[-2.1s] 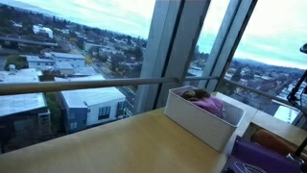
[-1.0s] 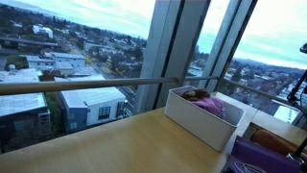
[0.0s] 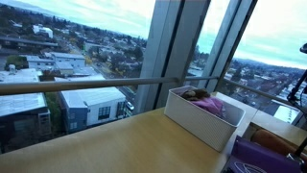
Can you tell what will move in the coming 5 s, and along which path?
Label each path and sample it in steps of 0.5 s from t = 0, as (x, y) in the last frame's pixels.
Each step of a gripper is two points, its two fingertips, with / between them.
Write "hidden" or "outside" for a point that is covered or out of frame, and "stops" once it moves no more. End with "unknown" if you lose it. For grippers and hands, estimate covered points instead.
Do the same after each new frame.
brown plush toy: (196, 95) (196, 95) (196, 95) (196, 95) (196, 95) (196, 95) (196, 95) (196, 95) (195, 95) (195, 94) (194, 87)
gripper: outside outside outside outside (280, 77)/(275, 76) (231, 63)/(224, 62) (209, 73)/(201, 73) (206, 86)/(198, 87) (209, 98)/(201, 99) (208, 98)/(204, 98) (207, 88)/(206, 88)

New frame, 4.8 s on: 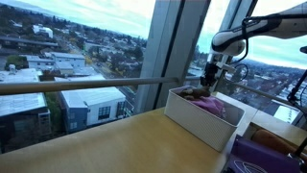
brown plush toy: (195, 93) (192, 77) (189, 61) (179, 98) (168, 143) (166, 155) stops
pink garment: (205, 104) (205, 104) (205, 104) (205, 104) (205, 104) (205, 104) (205, 104) (205, 105) (207, 106) (207, 102) (208, 84)
lilac patterned garment: (212, 110) (212, 110) (212, 110) (212, 110) (212, 110) (212, 110) (212, 110) (212, 110) (212, 111) (210, 107) (208, 94)
gripper: (205, 93)/(204, 93) (212, 74)/(211, 74) (204, 55)/(203, 54) (185, 84)/(184, 84) (186, 87)/(181, 88) (203, 75)/(196, 77) (198, 88)/(190, 91) (206, 99)/(197, 102) (208, 107)/(200, 109) (207, 101)/(205, 102) (214, 72)/(212, 72)

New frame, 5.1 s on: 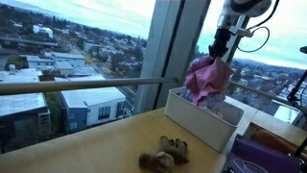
pink garment: (208, 78) (203, 57) (173, 74) (141, 94) (138, 95) (156, 98) (159, 113) (151, 130) (142, 146) stops
lilac patterned garment: (208, 90) (195, 62) (163, 74) (129, 89) (128, 91) (148, 95) (153, 108) (150, 120) (146, 133) stops
gripper: (214, 64)/(213, 64) (211, 34)/(209, 33) (195, 33)/(194, 33) (159, 56)/(157, 56) (145, 44)/(143, 44) (167, 63)/(166, 64) (168, 81)/(166, 82) (186, 62)/(177, 65) (200, 53)/(191, 54) (209, 69)/(202, 71) (210, 83)/(205, 86)

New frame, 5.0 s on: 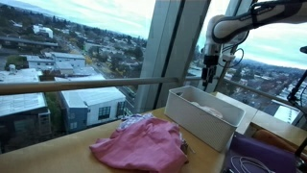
peach garment: (209, 113) (209, 113) (209, 113) (209, 114) (210, 114) (211, 107) (212, 84) (207, 53) (199, 29) (193, 23) (183, 48)
cream towel: (194, 108) (194, 108) (194, 108) (194, 108) (196, 108) (196, 103) (194, 85) (183, 59) (168, 40) (154, 39) (147, 65)
black garment: hidden hidden hidden hidden hidden (218, 116) (216, 100) (206, 76) (196, 61) (191, 61) (183, 84)
gripper: (210, 83)/(205, 86) (206, 100)/(202, 105) (205, 113)/(202, 118) (207, 121)/(204, 127) (207, 123)/(205, 126) (207, 114)/(206, 114) (211, 85)/(210, 85) (202, 51)/(202, 51) (195, 13)/(195, 13) outside (174, 41)/(174, 41)

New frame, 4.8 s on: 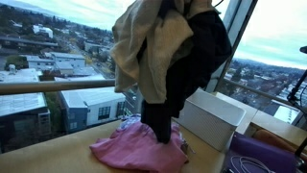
peach garment: (187, 31) (178, 74) (173, 112) (171, 126) (165, 138) (162, 143) stops
cream towel: (150, 48) (141, 91) (138, 127) (135, 138) (122, 146) (117, 149) stops
black garment: (185, 71) (180, 103) (182, 132) (181, 147) (177, 155) (175, 159) stops
gripper: (182, 21)/(182, 21) (164, 73)/(164, 73) (165, 114)/(164, 114) (165, 107)/(162, 109) (182, 62)/(176, 59) (195, 67)/(188, 67) (195, 86)/(187, 86) (198, 95)/(190, 95) (199, 99)/(191, 99) (192, 105)/(184, 105) (186, 110)/(178, 112)

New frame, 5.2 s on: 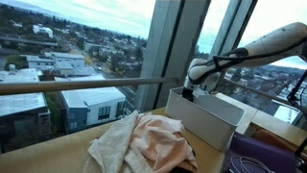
small off-white sock: hidden hidden hidden hidden (171, 64) (167, 84) (160, 119) (156, 135) stops
gripper: (186, 112)/(178, 114) (186, 114)/(181, 115) (183, 106)/(182, 106) (187, 77)/(186, 77) (177, 63)/(176, 63) (160, 95)/(158, 96) (151, 153)/(149, 155) (160, 120)/(153, 126) (190, 71)/(189, 71) (200, 60)/(202, 58) (212, 57)/(211, 55)

